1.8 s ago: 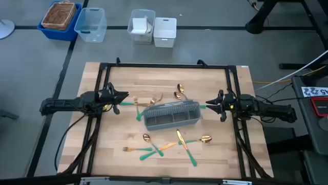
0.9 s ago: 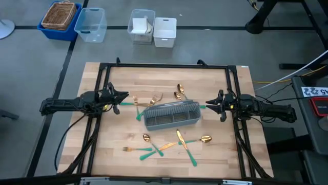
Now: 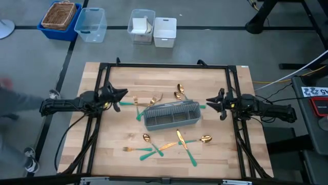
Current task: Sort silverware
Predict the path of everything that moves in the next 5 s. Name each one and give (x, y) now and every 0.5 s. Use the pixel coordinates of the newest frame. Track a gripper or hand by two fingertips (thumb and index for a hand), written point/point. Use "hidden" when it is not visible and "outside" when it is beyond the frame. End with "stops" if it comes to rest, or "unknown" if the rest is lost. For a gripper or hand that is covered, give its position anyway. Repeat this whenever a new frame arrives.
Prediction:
human hand: (11, 84)/(8, 79) (6, 27)/(4, 23) outside outside outside outside outside outside outside outside outside
robot's left gripper: (128, 90)/(128, 91) (124, 85)/(125, 86) (127, 92)/(128, 93) (132, 97)/(132, 98) (131, 102)/(133, 105) (134, 103)/(135, 107) (134, 103)/(135, 106) (134, 105)/(134, 106) (134, 105)/(134, 105) (129, 106)/(129, 107) (130, 104)/(131, 105)
robot's right gripper: (207, 102)/(207, 99) (226, 87)/(225, 84) (220, 80)/(220, 78) (213, 78)/(214, 76) (210, 80)/(212, 77) stops

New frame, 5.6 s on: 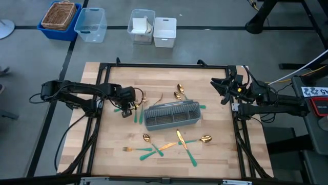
gold knife with green handle: (130, 106) (125, 111) (124, 113) (127, 107) (132, 102) (145, 108) (154, 112) (157, 113) (157, 113) (156, 113) (155, 116)
robot's left gripper: (130, 107)/(130, 108) (122, 112)/(122, 113) (120, 114)/(121, 115) (125, 109)/(126, 110) (139, 94)/(139, 94) (152, 100)/(152, 101) (157, 112)/(157, 113) (156, 113)/(156, 115) (156, 112)/(156, 114) (155, 113)/(155, 115) (156, 116)/(156, 117)
robot's right gripper: (210, 82)/(211, 79) (210, 82)/(211, 80) (209, 83)/(210, 80) (209, 83)/(210, 80) (209, 83)/(210, 80) (202, 86)/(203, 83) (181, 90)/(182, 86) (164, 96)/(164, 93) (162, 106)/(162, 102) stops

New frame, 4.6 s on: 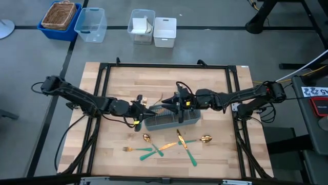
gold knife with green handle: (156, 114) (155, 117) (154, 120) (153, 122) stops
robot's left gripper: (155, 114)/(155, 115) (156, 116)/(156, 118) (156, 116)/(156, 118) (157, 114)/(157, 119) (152, 108)/(152, 112) (146, 103)/(146, 106) stops
robot's right gripper: (162, 106)/(162, 102) (162, 106)/(162, 102) (162, 106)/(163, 103) (163, 105)/(163, 102) (170, 95)/(171, 91) (187, 99)/(188, 97) (203, 129)/(204, 127) (214, 131)/(216, 128) (216, 133)/(219, 131) (211, 137)/(214, 136) (209, 136)/(211, 135)

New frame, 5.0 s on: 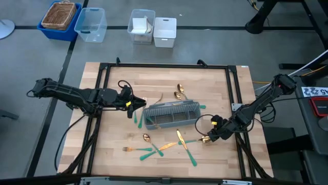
large gold spoon with green handle: (196, 140) (196, 140) (196, 140) (196, 140) (194, 142) (190, 142) (189, 138) (193, 129) (197, 121) (199, 114) (193, 114)
gold knife with green handle: (187, 148) (187, 148) (187, 148) (187, 148) (185, 148) (183, 150) (181, 152) stops
robot's right gripper: (209, 136)/(211, 135) (209, 137)/(212, 135) (209, 137)/(212, 135) (208, 139)/(210, 137) (207, 140)/(208, 139) (204, 142)/(204, 142) (201, 140)/(201, 140) (199, 143)/(199, 143) (207, 135)/(207, 135) (218, 110)/(218, 110) (208, 104)/(209, 103)

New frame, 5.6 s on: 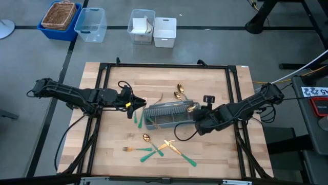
robot's left gripper: (146, 101)/(146, 104) (146, 101)/(146, 104) (144, 105)/(145, 108) (141, 121)/(140, 124) (133, 144)/(133, 147) (118, 150)/(119, 152) (118, 145)/(120, 146) (121, 148)/(123, 150) (121, 148)/(124, 149) (124, 151)/(127, 152) (126, 151)/(127, 151)
robot's right gripper: (199, 112)/(199, 111) (196, 119)/(196, 118) (189, 134)/(189, 133) (184, 140)/(185, 135) (182, 149)/(184, 144) (182, 149)/(184, 144) (182, 148)/(184, 144) stops

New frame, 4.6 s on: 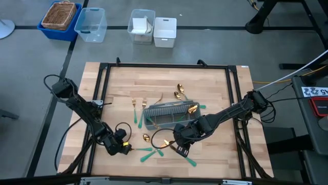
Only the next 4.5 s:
small gold fork with green handle: (137, 149) (141, 149) (145, 150) (152, 141) (159, 119) (158, 108) (157, 110) (156, 114) (158, 117) (160, 120)
human hand: outside outside outside outside outside outside outside (18, 88)/(20, 93) (16, 66)/(21, 70) (15, 43)/(22, 46)
robot's left gripper: (125, 151)/(127, 152) (127, 152)/(127, 152) (130, 156)/(130, 156) (144, 133)/(144, 133) (147, 107)/(147, 107) (148, 96)/(148, 96) (152, 101)/(152, 101) (154, 102)/(153, 103) (153, 106)/(152, 109) (148, 116)/(149, 119)
robot's right gripper: (180, 146)/(182, 142) (180, 146)/(183, 142) (180, 143)/(181, 138) (185, 130)/(187, 125) (196, 130)/(198, 125) (195, 127)/(197, 122) (194, 126)/(197, 121) (194, 126)/(197, 122) (189, 133)/(191, 128) (183, 140)/(185, 135)

